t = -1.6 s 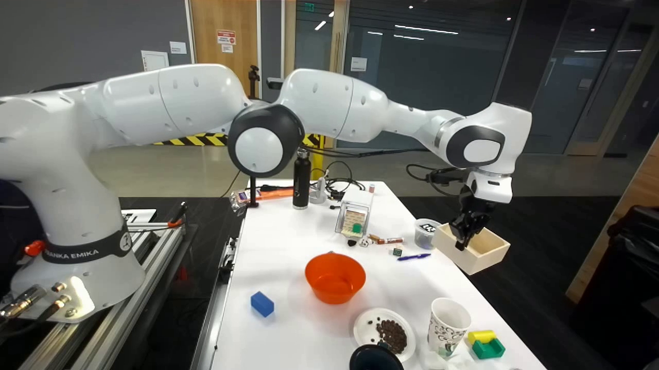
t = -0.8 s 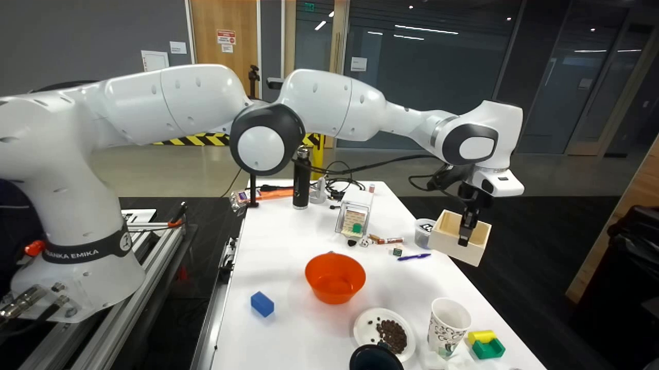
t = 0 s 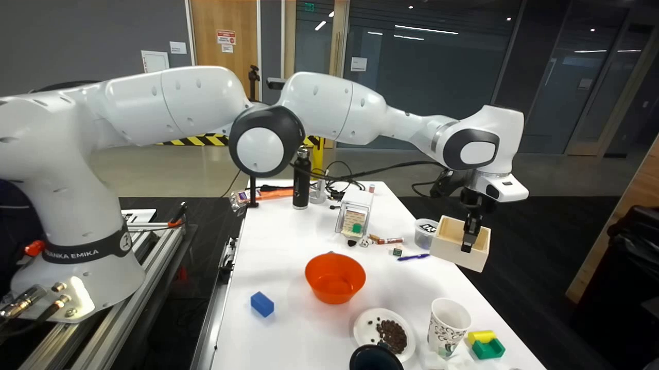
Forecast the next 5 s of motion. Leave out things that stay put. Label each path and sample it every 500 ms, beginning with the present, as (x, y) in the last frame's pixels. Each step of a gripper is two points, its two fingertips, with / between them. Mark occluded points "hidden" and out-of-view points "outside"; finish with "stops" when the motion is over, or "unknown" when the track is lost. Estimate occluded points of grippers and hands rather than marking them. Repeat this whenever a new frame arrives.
open wooden box: (460, 244) (461, 257) (461, 269) (462, 270) (462, 270) (462, 270) (478, 279) (494, 289) (499, 292) (496, 290) (494, 286)
gripper: (467, 251)/(467, 250) (472, 271)/(472, 270) (468, 276)/(469, 275) (468, 276)/(469, 275) (468, 276)/(469, 275) (467, 276)/(468, 275) (488, 277)/(489, 276) (505, 298)/(506, 296) (496, 296)/(497, 295) (494, 297)/(495, 296) (486, 290)/(488, 289)

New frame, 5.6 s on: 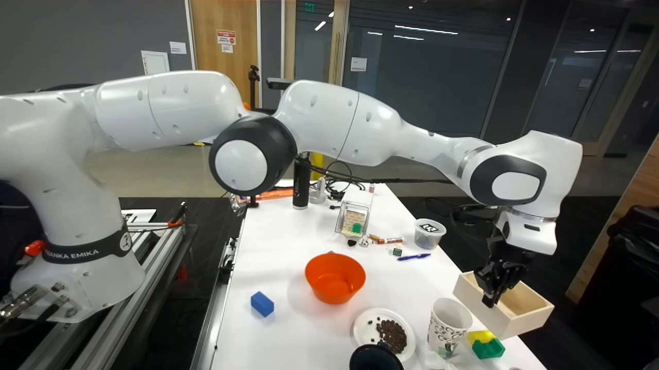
open wooden box: (502, 303) (513, 310) (509, 308) (505, 305) (500, 303) (493, 303) (490, 305) (490, 305) (479, 303) (478, 308) (475, 308)
gripper: (489, 306)/(491, 305) (498, 313)/(500, 312) (499, 314)/(501, 314) (500, 315)/(502, 314) (500, 315)/(501, 314) (503, 318)/(503, 316) (506, 323)/(505, 320) (506, 324)/(506, 322) (496, 321)/(495, 318) (500, 327)/(499, 325) (502, 329)/(501, 327)

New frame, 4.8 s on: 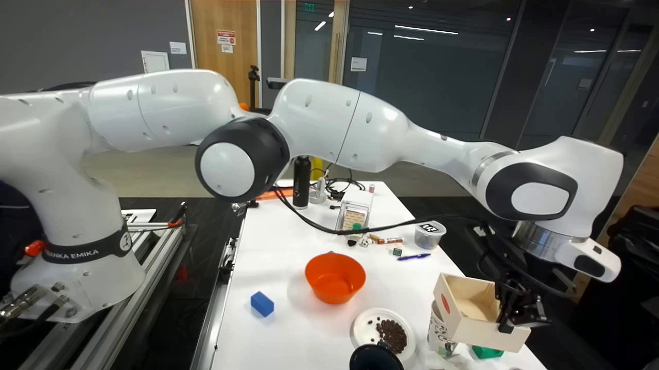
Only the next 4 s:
open wooden box: (480, 312) (469, 303) (460, 304) stops
gripper: (504, 333)/(503, 330) (494, 323)/(492, 321) (485, 326)/(484, 324) (493, 327)/(491, 325) (494, 330)/(492, 327) (497, 333)/(490, 324) (506, 343)/(482, 313) (537, 348)/(506, 304) (575, 365)/(539, 313)

